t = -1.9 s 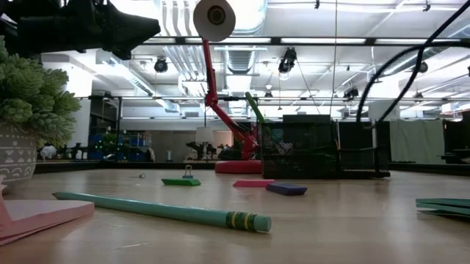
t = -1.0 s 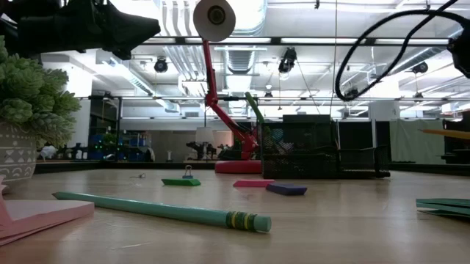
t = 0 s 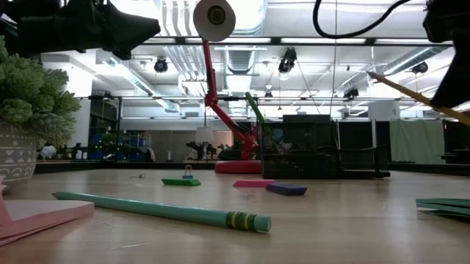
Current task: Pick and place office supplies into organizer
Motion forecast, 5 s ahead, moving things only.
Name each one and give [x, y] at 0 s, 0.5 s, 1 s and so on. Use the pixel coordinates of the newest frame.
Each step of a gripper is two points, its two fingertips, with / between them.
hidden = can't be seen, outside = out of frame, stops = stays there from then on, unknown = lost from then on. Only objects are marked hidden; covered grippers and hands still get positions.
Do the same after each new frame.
yellow pencil: [432, 104] [405, 112] [380, 109] [363, 102] [350, 98] [339, 84] [328, 77] [320, 72] [303, 67] [295, 73] [297, 77]
robot's right gripper: [433, 107]/[433, 107] [396, 110]/[396, 110] [375, 108]/[375, 108] [360, 103]/[360, 103] [348, 99]/[348, 99] [337, 85]/[337, 85] [328, 78]/[328, 78] [320, 73]/[320, 73] [303, 69]/[303, 69] [293, 76]/[293, 76] [297, 81]/[297, 81]

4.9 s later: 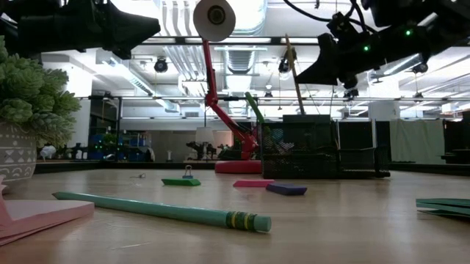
yellow pencil: [295, 78] [305, 76] [303, 71] [304, 73] [299, 79] [291, 96] [286, 105] [283, 110] [281, 113] [277, 129] [275, 139]
robot's right gripper: [296, 81]/[296, 81] [305, 80]/[305, 80] [302, 76]/[302, 76] [303, 79]/[303, 79] [298, 85]/[298, 85] [292, 103]/[292, 103] [289, 113]/[289, 113] [284, 122]/[284, 122] [283, 121]/[283, 121] [283, 121]/[284, 122] [283, 114]/[284, 115]

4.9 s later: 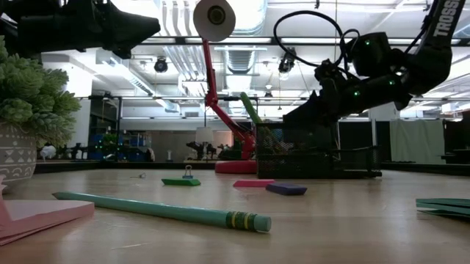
robot's right gripper: [283, 119]/[284, 121] [285, 78]/[285, 81] [291, 56]/[289, 61] [297, 44]/[294, 52] [319, 18]/[312, 27] [329, 29]/[322, 41] outside/[356, 15] outside/[429, 12] outside outside outside

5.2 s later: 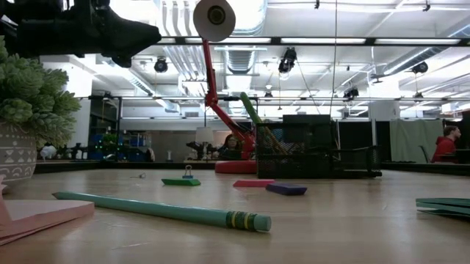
teal sticky note pad: [455, 208] [456, 208] [457, 208] [458, 207] [460, 208] [457, 204] [457, 196] [457, 198] [457, 202] [455, 206] [455, 207]
teal sticky note sheet: [455, 202] [456, 202] [457, 202] [458, 201] [460, 202] [458, 198] [459, 186] [458, 190] [458, 194] [455, 200] [455, 201]

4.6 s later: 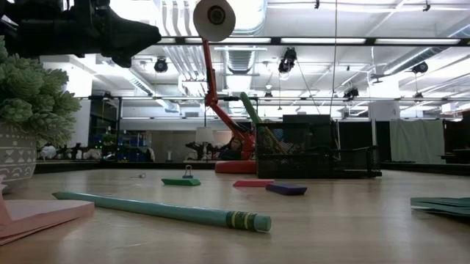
teal sticky note pad: [455, 207] [455, 207] [455, 209] [452, 195] [450, 181] [448, 167] [449, 187] [451, 208] [451, 205] [452, 202] [451, 207]
teal sticky note sheet: [455, 201] [455, 201] [455, 203] [452, 186] [450, 169] [448, 152] [449, 149] [449, 147] [450, 166] [457, 179] [452, 199]

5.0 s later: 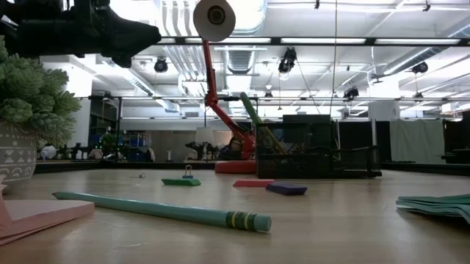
teal sticky note pad: [451, 207] [449, 209] [449, 211] [449, 204] [449, 203] [445, 186] [439, 135] [435, 126] [425, 128] [421, 150] [416, 171]
teal sticky note sheet: [452, 199] [450, 202] [450, 205] [449, 191] [450, 189] [448, 167] [430, 94] [425, 90] [411, 97] [389, 92] [367, 88]
robot's right gripper: outside outside outside outside outside outside outside [460, 56]/[459, 56] [427, 58]/[427, 58] [387, 28]/[387, 28] [353, 50]/[353, 50]

